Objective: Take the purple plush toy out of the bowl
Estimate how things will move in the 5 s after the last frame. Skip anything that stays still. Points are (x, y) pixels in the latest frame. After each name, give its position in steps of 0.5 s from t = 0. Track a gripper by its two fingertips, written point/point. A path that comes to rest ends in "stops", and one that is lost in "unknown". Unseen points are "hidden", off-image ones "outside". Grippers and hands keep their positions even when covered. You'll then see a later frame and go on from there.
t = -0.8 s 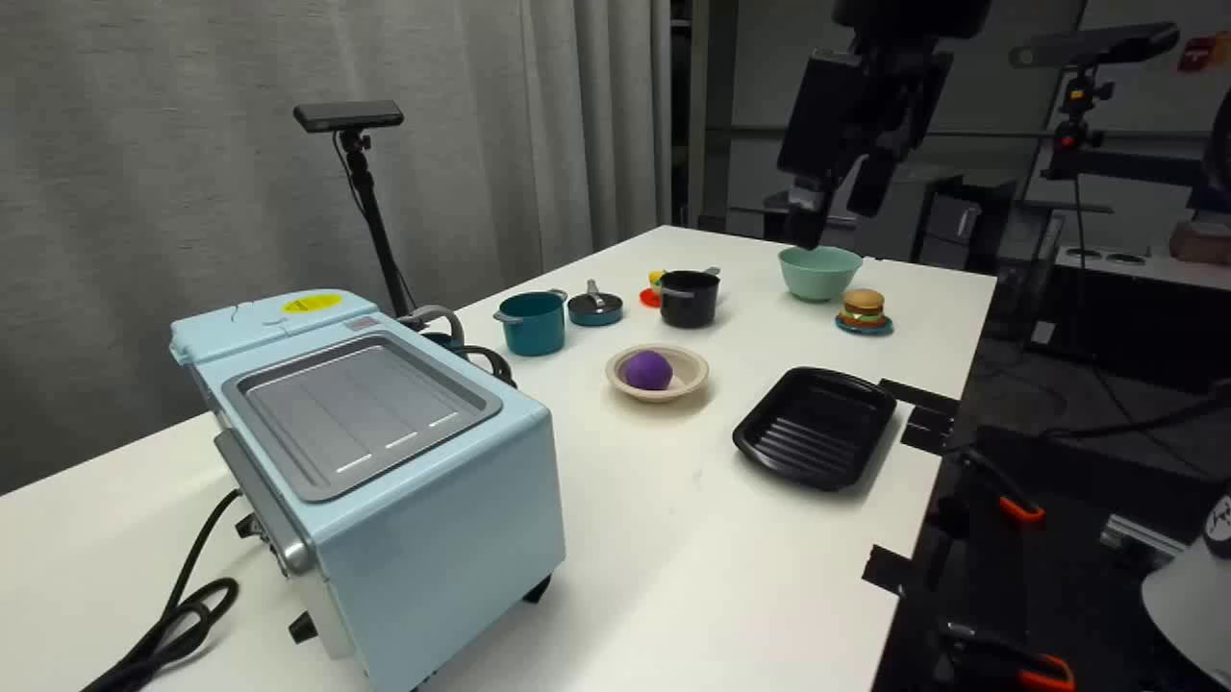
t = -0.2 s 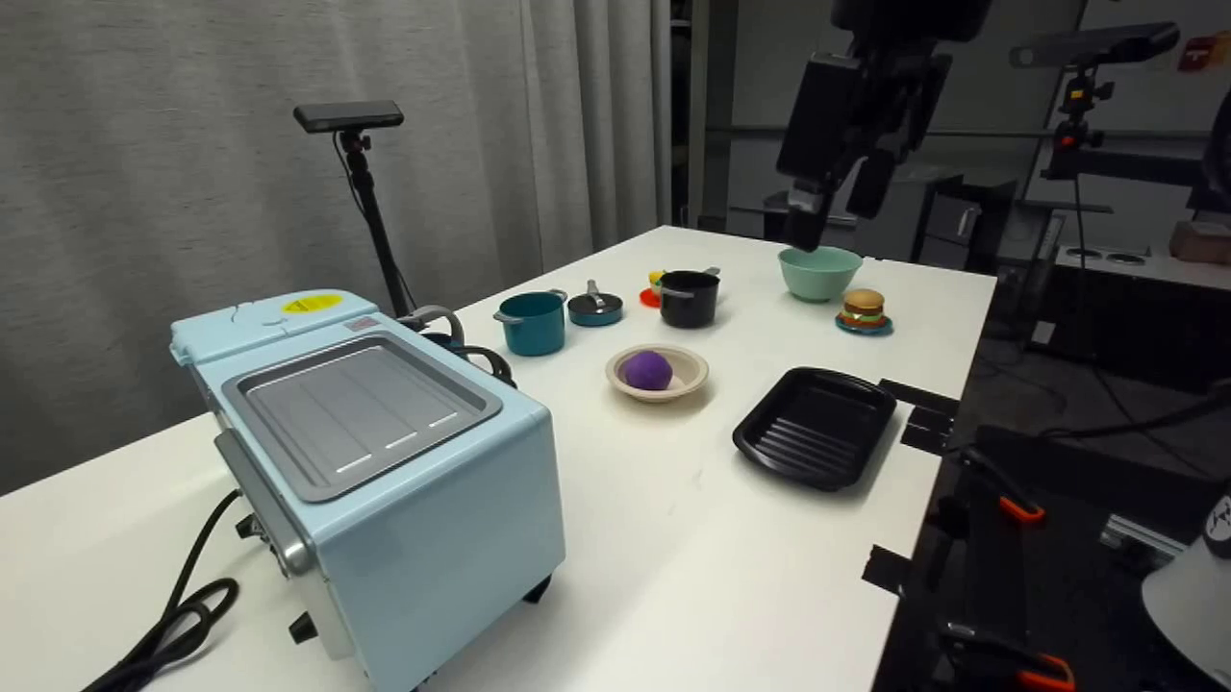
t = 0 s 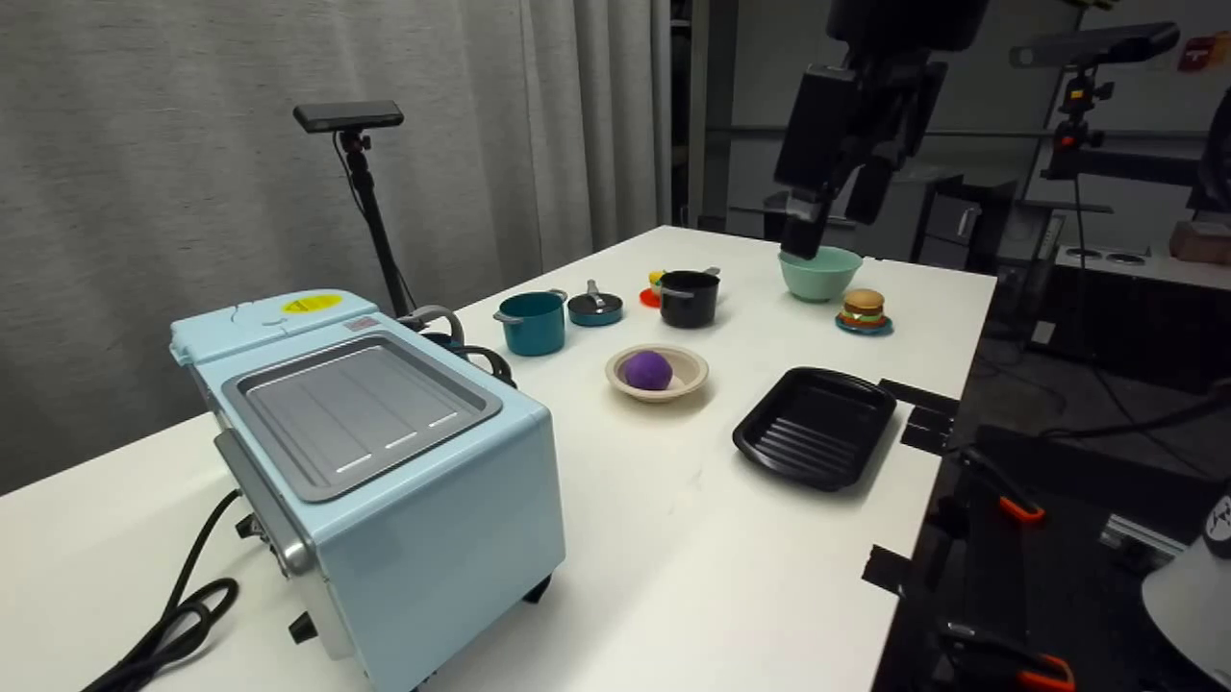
purple plush toy: (646, 371) (646, 371) (646, 371) (646, 371) (646, 371) (646, 371) (646, 367) (645, 364) (632, 347) (595, 305) (608, 322)
gripper: (855, 217)/(798, 248) (802, 275)/(746, 313) (734, 323)/(681, 359) (698, 370)/(644, 408) (673, 358)/(622, 393) (678, 344)/(629, 376) (686, 340)/(638, 369) (678, 364)/(642, 385) (643, 351)/(626, 360) (595, 299)/(578, 303) (609, 322)/(590, 325)

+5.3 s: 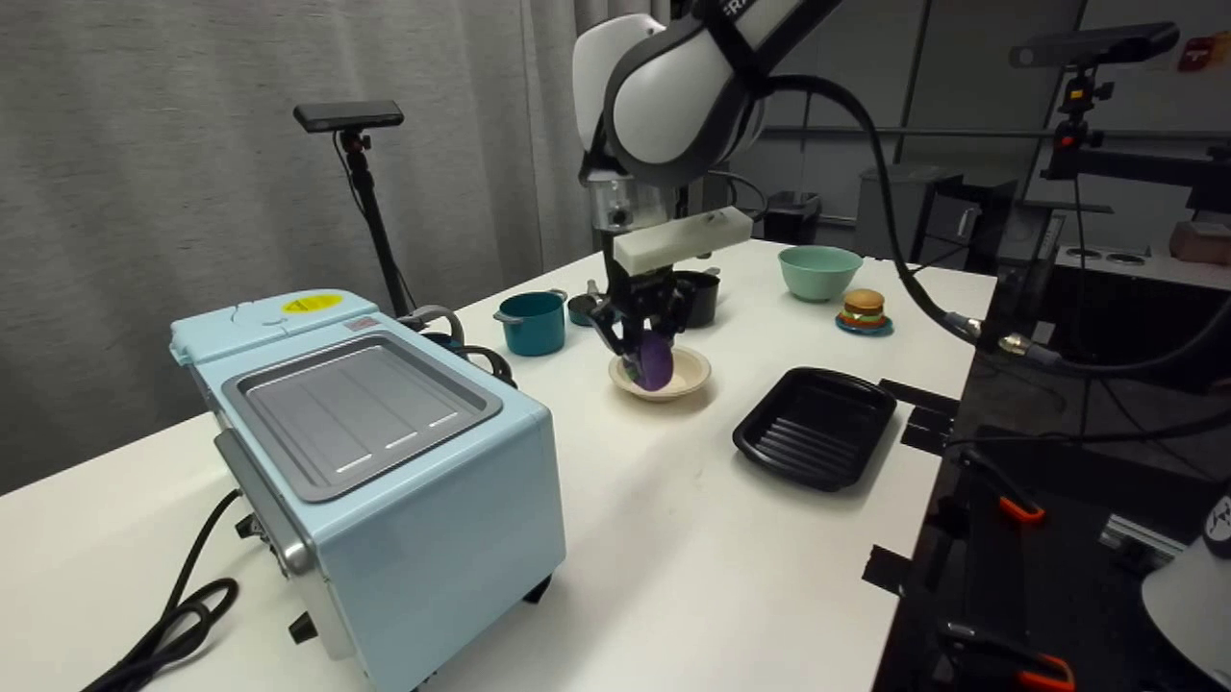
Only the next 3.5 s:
purple plush toy: (652, 361) (666, 407) (681, 453) (682, 473) stops
gripper: (660, 365)/(643, 372) (711, 431)/(694, 441) (721, 433)/(676, 458) (703, 406)/(636, 433) (686, 371)/(616, 392) (671, 327)/(602, 342) stops

